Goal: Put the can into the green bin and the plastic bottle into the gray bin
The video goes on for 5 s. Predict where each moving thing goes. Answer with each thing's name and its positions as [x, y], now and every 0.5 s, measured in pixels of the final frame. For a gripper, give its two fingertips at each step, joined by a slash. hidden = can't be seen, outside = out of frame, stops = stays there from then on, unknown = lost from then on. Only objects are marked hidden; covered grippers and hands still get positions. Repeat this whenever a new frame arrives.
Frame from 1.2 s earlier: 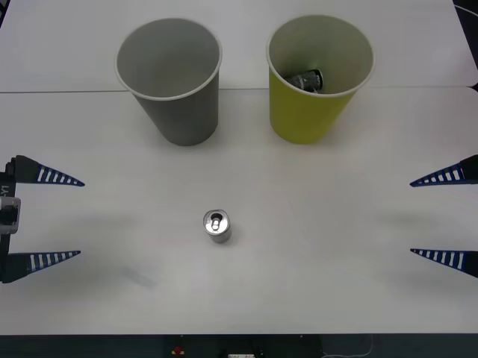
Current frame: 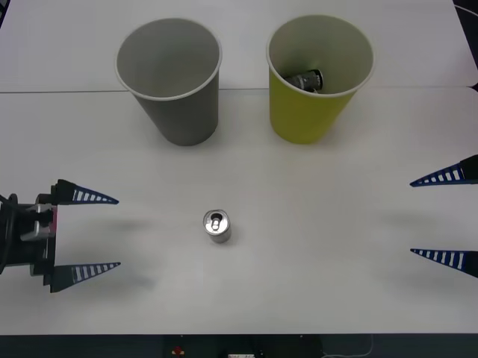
silver and black drink can: [217, 226] [217, 226] [217, 226] [217, 226] [217, 226] [217, 226] [217, 226] [218, 224] [219, 220] [219, 212] [220, 196]
robot's left gripper: [118, 261]/[118, 204] [139, 259]/[136, 206] [164, 257]/[157, 207] [189, 252]/[180, 205] [215, 246]/[204, 200] [234, 246]/[221, 200] [231, 234]/[225, 213] [229, 224]/[228, 222] [233, 221]/[232, 218] [235, 215]/[233, 212] [238, 196]/[236, 194]

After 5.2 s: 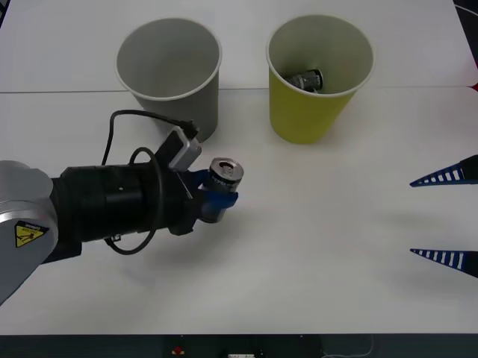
silver and black drink can: [220, 189] [228, 140] [261, 77] [310, 33] [316, 49] [312, 79] stops
robot's left gripper: [236, 188]/[234, 186] [240, 141]/[238, 139] [275, 79]/[273, 77] [325, 26]/[323, 24] [337, 35]/[334, 33] [346, 51]/[325, 25] [362, 61]/[327, 18] [317, 100]/[291, 50] [247, 162]/[237, 105] [190, 205]/[190, 146] [149, 230]/[156, 171]

